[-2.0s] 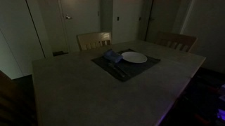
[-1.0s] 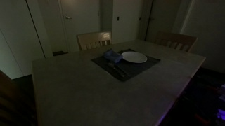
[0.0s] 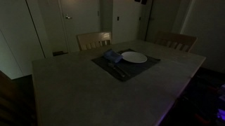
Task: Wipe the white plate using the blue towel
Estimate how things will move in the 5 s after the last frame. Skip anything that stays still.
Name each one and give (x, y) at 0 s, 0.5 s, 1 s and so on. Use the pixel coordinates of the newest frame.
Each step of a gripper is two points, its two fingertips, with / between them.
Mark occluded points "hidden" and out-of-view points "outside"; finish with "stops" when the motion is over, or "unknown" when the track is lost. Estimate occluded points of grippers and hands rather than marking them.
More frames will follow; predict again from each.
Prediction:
gripper: (143, 3)/(137, 1) (134, 18)/(128, 18) (129, 31)/(123, 32) (128, 35)/(121, 36) (126, 41)/(120, 43) (121, 42)/(115, 45) (117, 48)/(110, 50) (116, 52)/(110, 54) (114, 53)/(110, 55) (114, 56)/(113, 56) (115, 54)/(115, 54)

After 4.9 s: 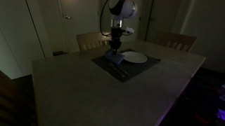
blue towel: (115, 56) (113, 52) (117, 46) (123, 44) (127, 49) (128, 53) (132, 56) (140, 58) (142, 57) (140, 56) (133, 55)
gripper: (115, 55)/(115, 55) (114, 50)/(113, 50) (114, 42)/(114, 42) (125, 41)/(124, 41) (128, 48)/(128, 48) (129, 52)/(128, 52) (133, 56)/(132, 56) (140, 57)/(140, 57) (144, 56)/(143, 56) (139, 56)/(138, 56) (132, 55)/(131, 55)

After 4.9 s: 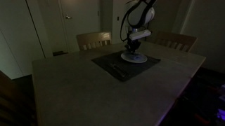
blue towel: (134, 55) (128, 55) (131, 56) (135, 57) (139, 57) (136, 55) (129, 54) (130, 56) (133, 57) (136, 57) (138, 56)
gripper: (134, 54)/(133, 55) (128, 55)/(127, 55) (131, 56)/(130, 57) (138, 57)/(137, 57) (141, 55)/(140, 56) (138, 53)/(137, 53) (129, 54)/(129, 54) (125, 55)/(124, 55) (134, 59)/(133, 59) (138, 59)/(137, 59) (141, 57)/(140, 57)

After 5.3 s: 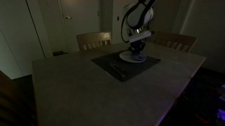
blue towel: (137, 56) (128, 54) (123, 55) (132, 57) (139, 56) (138, 55) (132, 50) (126, 51) (120, 52) (115, 53) (113, 53)
gripper: (139, 56)/(138, 56) (129, 54)/(128, 54) (123, 56)/(123, 56) (134, 59)/(133, 59) (140, 57)/(139, 57) (140, 55)/(139, 55) (133, 46)/(132, 47) (123, 40)/(122, 41) (115, 45)/(115, 45) (116, 50)/(115, 50) (113, 51)/(113, 51)

